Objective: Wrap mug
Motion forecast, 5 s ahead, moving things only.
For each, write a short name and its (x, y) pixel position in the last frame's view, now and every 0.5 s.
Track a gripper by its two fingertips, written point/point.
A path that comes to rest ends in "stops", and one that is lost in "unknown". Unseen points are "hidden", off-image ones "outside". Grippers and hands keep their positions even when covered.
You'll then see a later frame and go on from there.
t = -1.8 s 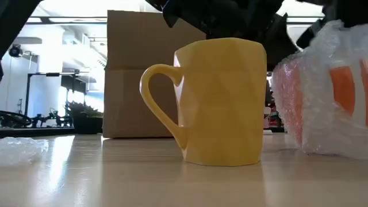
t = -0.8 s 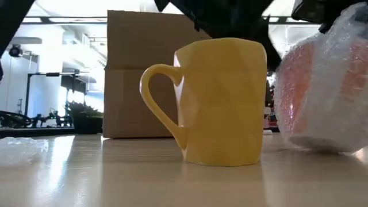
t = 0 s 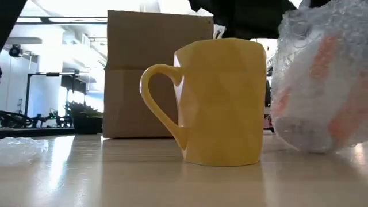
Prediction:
orange and white mug: (323, 87) (323, 86) (326, 95) (328, 103) stops
bubble wrap sheet: (321, 77) (322, 77) (324, 87) (326, 97) stops
left gripper: (305, 31)/(297, 36) (305, 53)/(297, 60) (302, 69)/(294, 77) (300, 84)/(291, 93) (300, 86)/(291, 95) (304, 65)/(296, 73) (308, 44)/(301, 52) (307, 54)/(299, 63) (310, 56)/(301, 65) (317, 46)/(308, 54) (321, 45)/(313, 52)
right gripper: (313, 16)/(331, 14) (311, 5)/(339, 3) (311, 22)/(331, 22) (311, 40)/(323, 41) (324, 32)/(332, 33) (303, 48)/(321, 48) (283, 63)/(311, 62) (299, 57)/(318, 58) (304, 56)/(322, 57) (294, 63)/(321, 61) (294, 66)/(324, 64)

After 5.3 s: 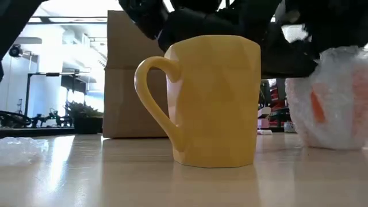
left gripper: (318, 66)/(309, 75) (317, 67)/(308, 76) (316, 56)/(307, 67) (313, 49)/(304, 59) (313, 56)/(303, 67) (314, 57)/(304, 67) (311, 55)/(302, 64) (307, 54)/(298, 63) (307, 53)/(298, 62) (311, 51)/(301, 59) (311, 56)/(301, 64)
right gripper: (315, 58)/(336, 61) (305, 44)/(312, 46) (316, 60)/(336, 63) (285, 66)/(320, 66) (311, 56)/(328, 58) (315, 53)/(329, 55) (307, 59)/(329, 63) (300, 50)/(323, 56) (295, 44)/(318, 53) (299, 46)/(321, 53) (304, 46)/(329, 54)

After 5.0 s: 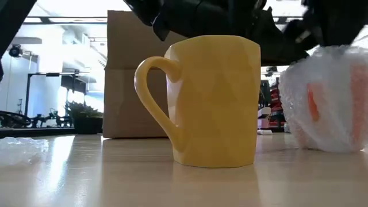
orange and white mug: (328, 103) (328, 103) (327, 103) (327, 103) (328, 103) (328, 103) (327, 103) (328, 103) (333, 103) stops
left gripper: (311, 56)/(301, 64) (309, 56)/(300, 64) (309, 55)/(300, 63) (308, 55)/(299, 63) (309, 56)/(300, 65) (311, 58)/(301, 67) (312, 58)/(302, 68) (312, 59)/(302, 68) (315, 62)/(305, 72) (312, 71)/(304, 82) (314, 70)/(305, 80)
right gripper: (304, 46)/(329, 54) (285, 69)/(322, 64) (305, 55)/(325, 58) (303, 55)/(324, 56) (293, 65)/(323, 66) (300, 59)/(324, 64) (299, 48)/(322, 59) (305, 60)/(330, 63) (314, 56)/(323, 55) (321, 58)/(332, 59) (320, 58)/(331, 60)

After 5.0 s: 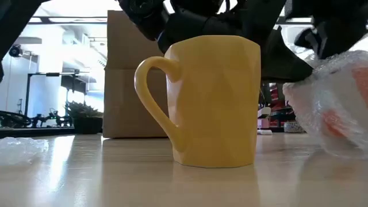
orange and white mug: (335, 105) (333, 102) (333, 108) (331, 108) (309, 106) (311, 106) (312, 106) (311, 105) (312, 105) (314, 104) (315, 105)
bubble wrap sheet: (331, 103) (328, 100) (328, 107) (327, 108) (310, 102) (313, 101) stops
left gripper: (314, 70)/(305, 80) (318, 63)/(309, 71) (312, 65)/(303, 75) (312, 65)/(303, 75) (317, 50)/(307, 60) (315, 53)/(306, 61) (316, 48)/(308, 55) (314, 52)/(305, 60) (313, 55)/(304, 63) (311, 55)/(302, 64) (309, 59)/(299, 68)
right gripper: (320, 58)/(331, 60) (313, 54)/(336, 56) (325, 53)/(345, 61) (337, 58)/(363, 63) (340, 60)/(358, 74) (340, 52)/(360, 69) (338, 52)/(357, 67) (322, 50)/(334, 59) (320, 52)/(336, 61) (312, 52)/(342, 64) (313, 51)/(339, 62)

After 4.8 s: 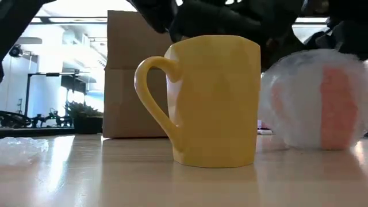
orange and white mug: (315, 105) (316, 105) (317, 104) (328, 103) (328, 104) (328, 104) (328, 105) (329, 105) stops
bubble wrap sheet: (313, 99) (313, 100) (313, 99) (321, 99) (323, 99) (319, 99) stops
left gripper: (311, 59)/(300, 68) (308, 60)/(297, 69) (306, 61)/(296, 70) (305, 52)/(296, 60) (297, 61)/(286, 70) (293, 62)/(283, 71) (296, 59)/(286, 68) stops
right gripper: (312, 52)/(343, 64) (314, 50)/(333, 58) (312, 49)/(337, 61) (305, 54)/(335, 62) (294, 54)/(328, 62) (299, 46)/(329, 56) (293, 54)/(328, 64) stops

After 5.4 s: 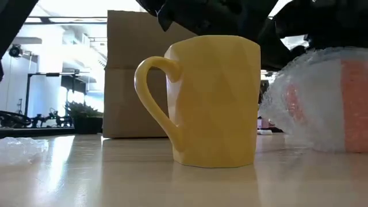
orange and white mug: (331, 104) (330, 104) (329, 104) (330, 104) (331, 104) (331, 104) (331, 104) (323, 80) (317, 62) hidden hidden
bubble wrap sheet: (320, 100) (319, 99) (319, 99) (319, 99) (320, 99) (319, 99) (319, 99) (314, 77) (311, 60) hidden hidden
left gripper: (297, 59)/(286, 68) (296, 59)/(286, 68) (296, 60)/(286, 68) (296, 60)/(286, 68) (296, 60)/(286, 68) (296, 60)/(286, 68) (296, 60)/(286, 68) (291, 37)/(281, 46) (287, 21)/(277, 30) outside outside
right gripper: (294, 55)/(328, 64) (302, 46)/(331, 57) (309, 46)/(335, 55) (294, 54)/(331, 60) (299, 50)/(331, 55) (320, 36)/(331, 36) (322, 43)/(341, 49) (325, 24)/(350, 31) (328, 9)/(355, 15) outside outside

